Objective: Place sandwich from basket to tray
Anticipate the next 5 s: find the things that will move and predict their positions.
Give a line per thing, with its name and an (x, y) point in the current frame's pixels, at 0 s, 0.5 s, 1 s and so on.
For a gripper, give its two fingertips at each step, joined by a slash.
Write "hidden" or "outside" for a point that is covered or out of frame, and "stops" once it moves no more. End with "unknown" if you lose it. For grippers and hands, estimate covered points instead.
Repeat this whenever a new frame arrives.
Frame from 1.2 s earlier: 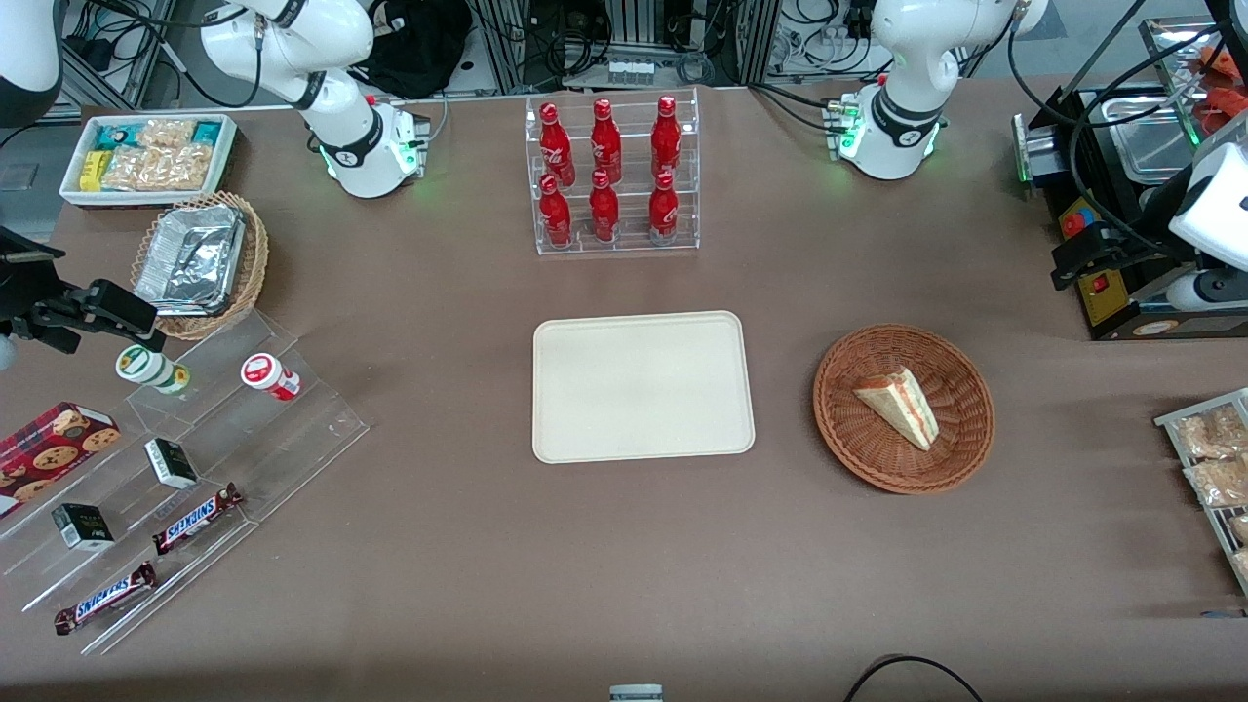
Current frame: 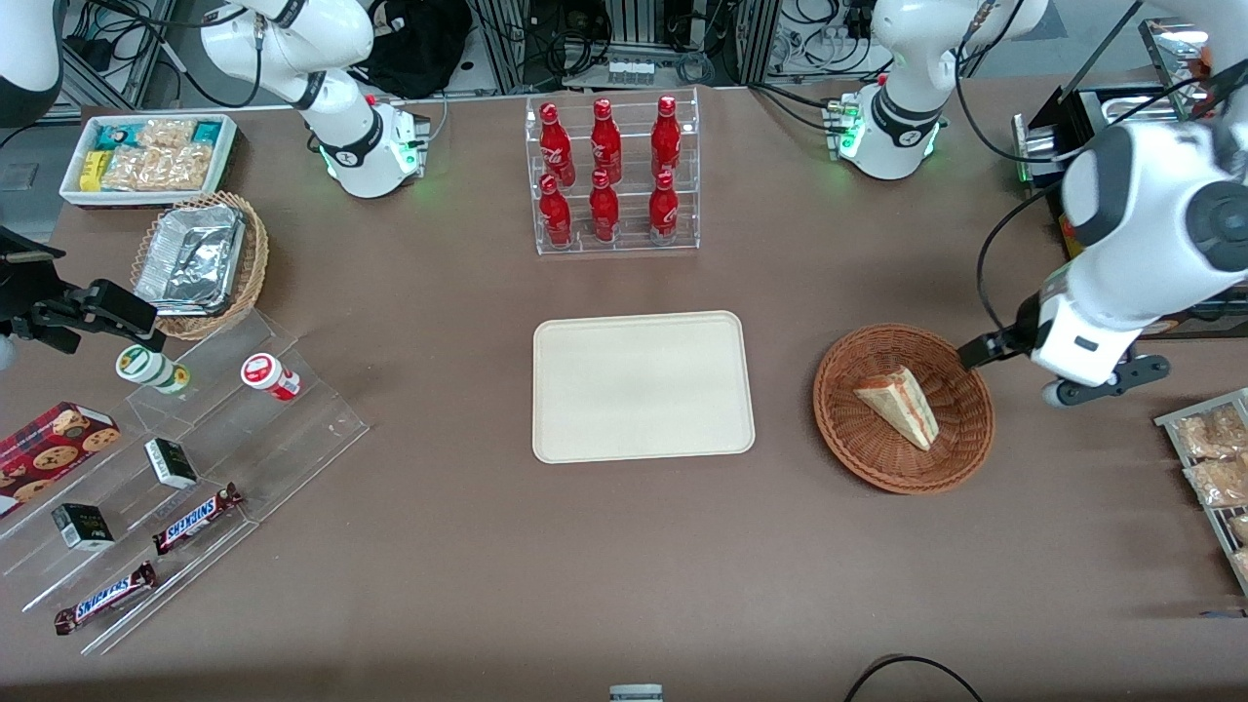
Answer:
triangular sandwich: (899, 406) (899, 406) (899, 406) (899, 406) (902, 412) (845, 402) (774, 389) (728, 384) (687, 381) (647, 379) (638, 378)
gripper: (966, 365)/(1025, 345) (911, 391)/(948, 354) (894, 395)/(928, 358) (881, 408)/(912, 373) (888, 403)/(900, 389) (899, 386)/(912, 373) (758, 362)/(775, 354) (667, 355)/(685, 351) (642, 365)/(661, 362) (631, 359)/(649, 357) (616, 360)/(660, 355)

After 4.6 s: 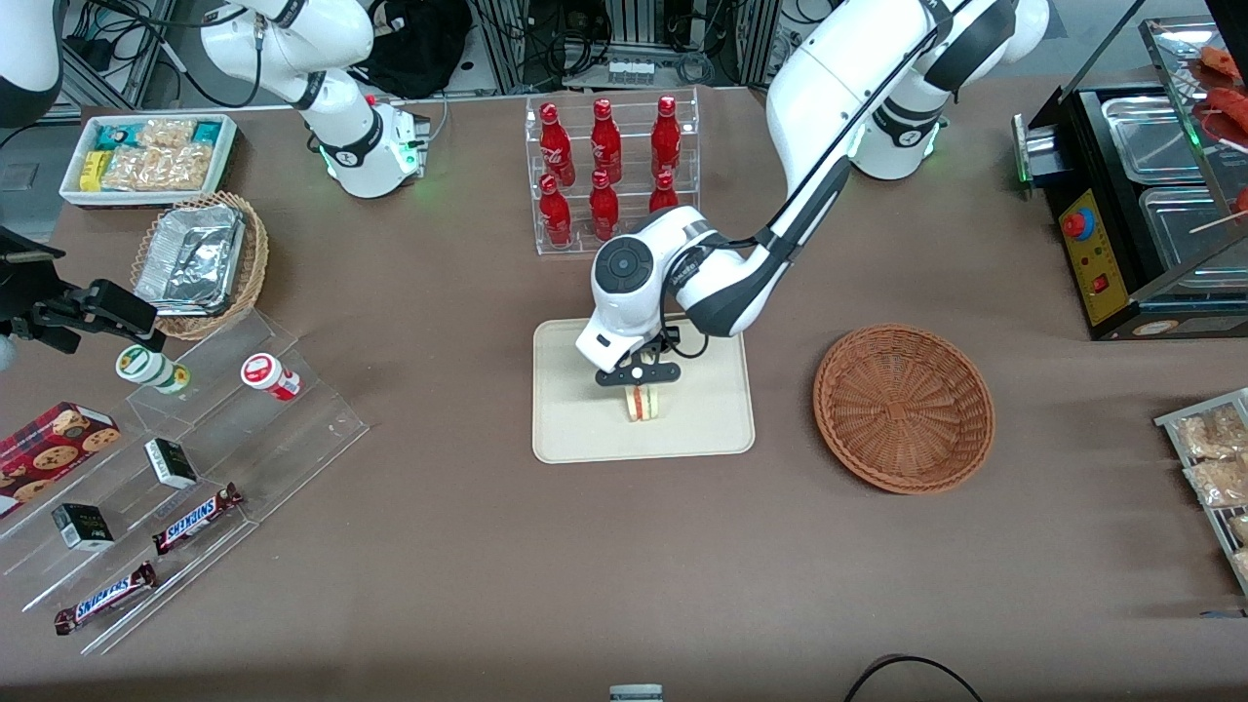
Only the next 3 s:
gripper: (629, 358)/(649, 356) (612, 362)/(662, 357) (656, 359)/(715, 343) (814, 346)/(880, 317) (919, 308)/(992, 282) (1003, 278)/(1081, 264) (1025, 263)/(1104, 252)

